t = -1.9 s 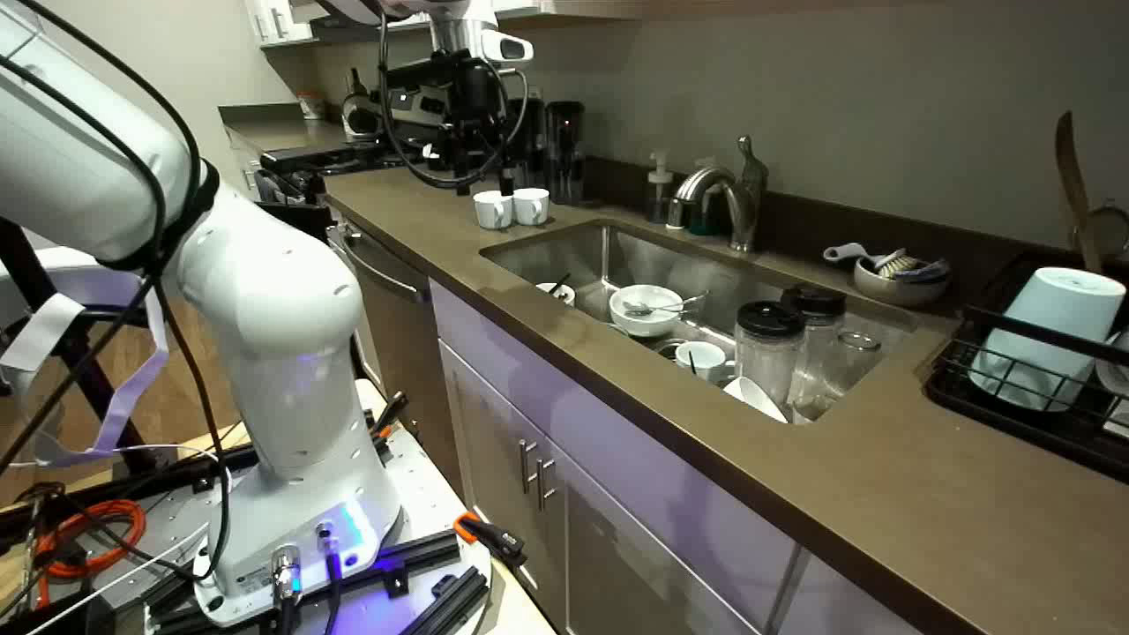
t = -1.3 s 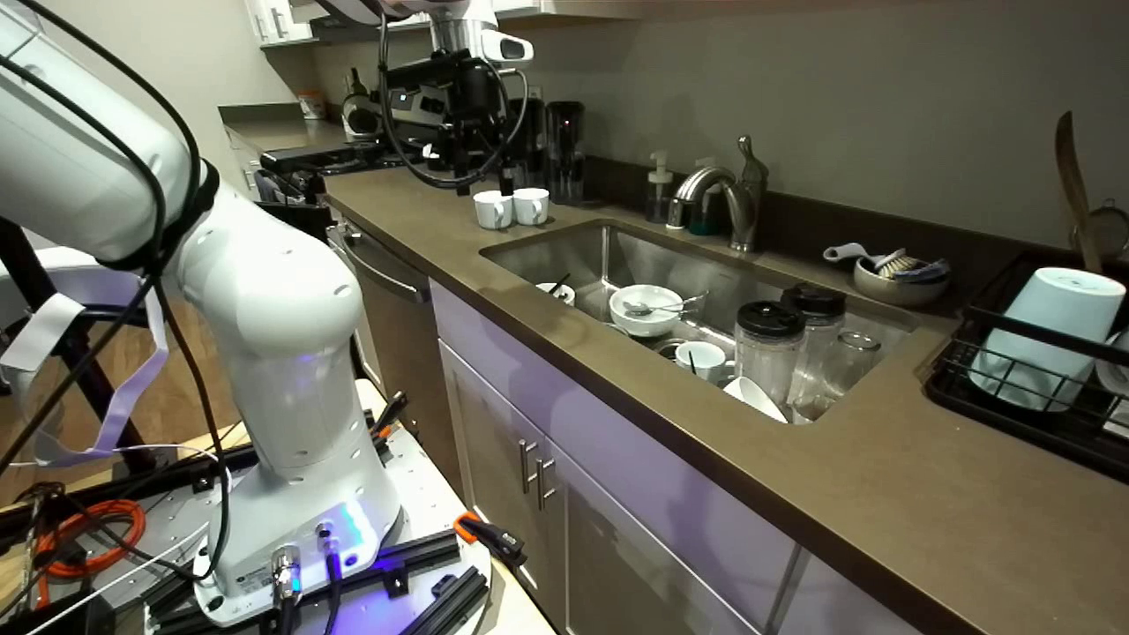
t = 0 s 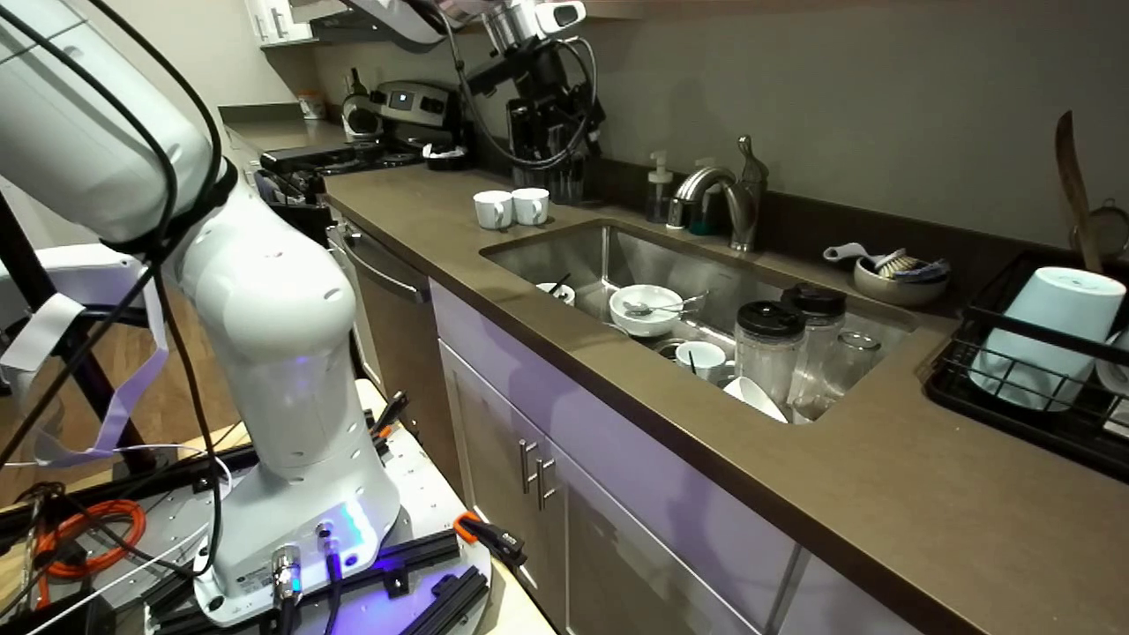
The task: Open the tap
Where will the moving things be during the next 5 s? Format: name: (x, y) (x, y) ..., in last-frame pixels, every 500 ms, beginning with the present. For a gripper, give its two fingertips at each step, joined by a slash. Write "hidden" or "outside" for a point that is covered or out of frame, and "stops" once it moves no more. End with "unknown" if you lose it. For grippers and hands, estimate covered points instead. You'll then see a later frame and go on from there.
gripper: (596, 158)/(555, 170) (608, 154)/(568, 168) (664, 122)/(623, 143) (738, 107)/(703, 119) (726, 134)/(709, 137) (720, 142)/(719, 143) (725, 148)/(722, 149) (736, 146)/(733, 146) (745, 148)/(742, 148) stops

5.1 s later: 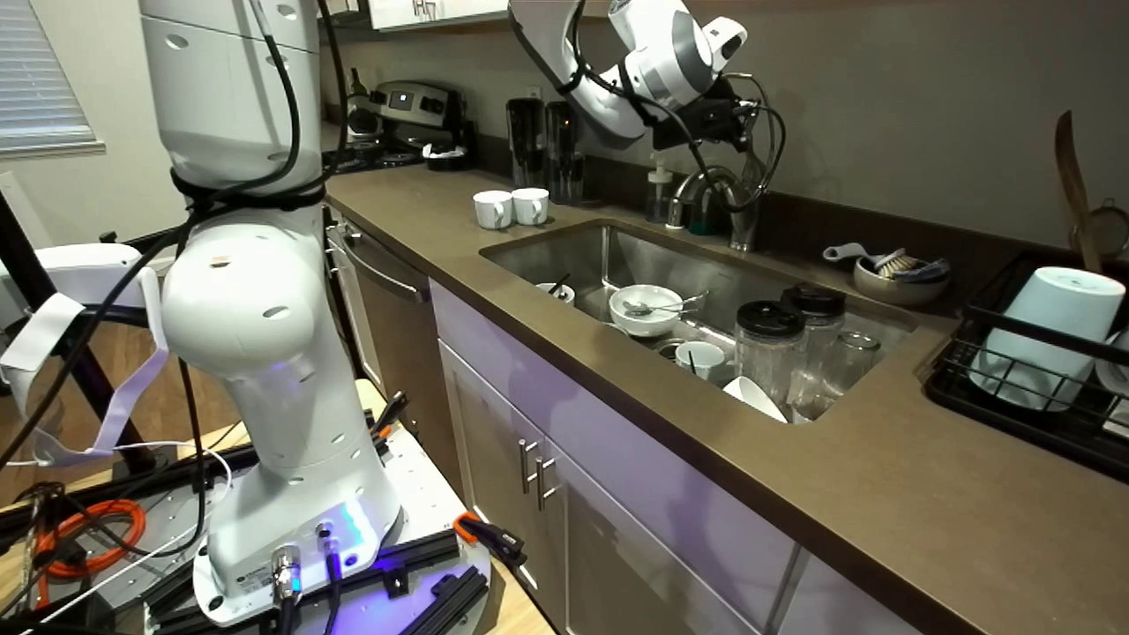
gripper: (747, 147)/(744, 148) (755, 107)/(753, 108) (766, 106)/(763, 107) (758, 131)/(756, 131) (755, 135)/(753, 135) (744, 157)/(741, 157) (746, 147)/(743, 148) (753, 130)/(751, 130) (754, 135)/(751, 136) (752, 136)/(750, 137) (748, 152)/(746, 152)

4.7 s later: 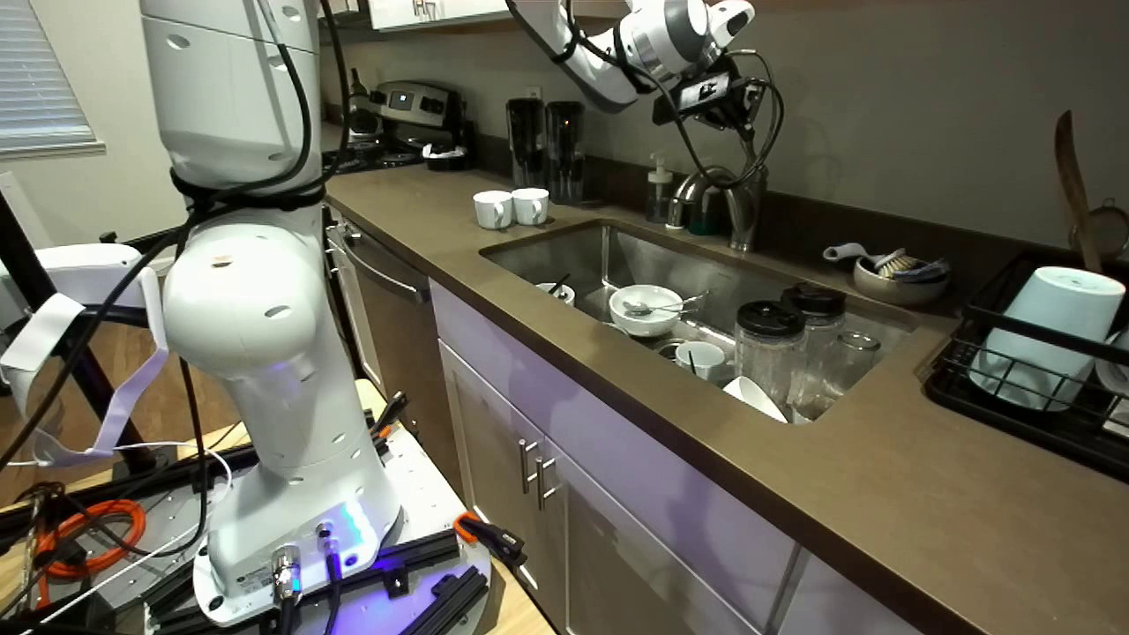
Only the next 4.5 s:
gripper: (752, 137)/(750, 137) (742, 158)/(740, 159) (748, 141)/(746, 142) (753, 137)/(751, 138) (757, 132)/(755, 132) (758, 134)/(757, 134) (740, 151)/(739, 151) (711, 150)/(709, 150) (668, 157)/(667, 158) (636, 155)/(634, 155)

